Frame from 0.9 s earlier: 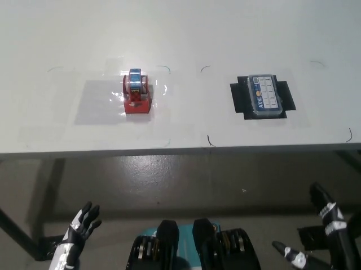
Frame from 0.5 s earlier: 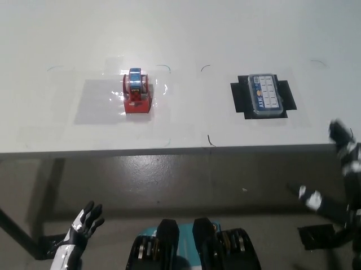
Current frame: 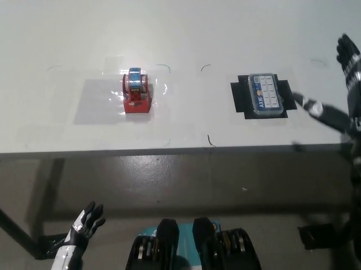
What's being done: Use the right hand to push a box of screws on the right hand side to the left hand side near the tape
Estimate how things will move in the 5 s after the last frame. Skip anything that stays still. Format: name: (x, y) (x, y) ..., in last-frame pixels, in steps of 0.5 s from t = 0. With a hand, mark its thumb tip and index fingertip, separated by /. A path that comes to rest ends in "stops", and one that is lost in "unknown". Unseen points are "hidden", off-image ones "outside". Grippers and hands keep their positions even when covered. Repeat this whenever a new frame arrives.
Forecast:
clear plastic screw box: (266, 95) (266, 95) (266, 95) (265, 95) (261, 94) (251, 94) (226, 98) (195, 105) (183, 109) (169, 112) (159, 113)
red tape dispenser: (136, 92) (136, 92) (136, 92) (136, 92) (132, 92) (130, 92) (132, 92) (136, 92) (135, 92) (135, 92) (128, 91)
left robot hand: (93, 203)/(101, 206) (92, 204)/(101, 207) (92, 204)/(101, 207) (91, 202)/(100, 205) (91, 201)/(100, 204) (91, 200)/(100, 203) (91, 199)/(100, 201) (91, 199)/(100, 202) (91, 197)/(99, 200) stops
right robot hand: (294, 95)/(345, 35) (285, 52)/(330, 6) (278, 57)/(315, 32) (273, 80)/(306, 59) (264, 80)/(297, 61) (246, 80)/(279, 64) (215, 84)/(247, 68) (188, 88)/(218, 73) (175, 91)/(205, 75) (165, 87)/(192, 79) (161, 85)/(191, 80)

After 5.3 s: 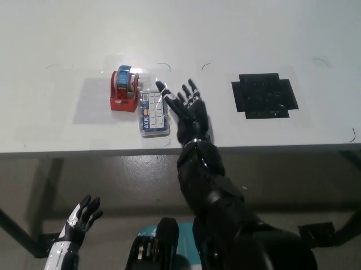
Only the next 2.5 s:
left robot hand: (89, 196)/(98, 199) (89, 196)/(98, 199) (91, 196)/(99, 199) (89, 192)/(98, 196) (80, 185)/(89, 189) (78, 185)/(87, 188)
right robot hand: (158, 83)/(190, 80) (216, 53)/(258, 39) (298, 112)/(347, 90) outside (298, 267)/(333, 200) (294, 265)/(327, 197)

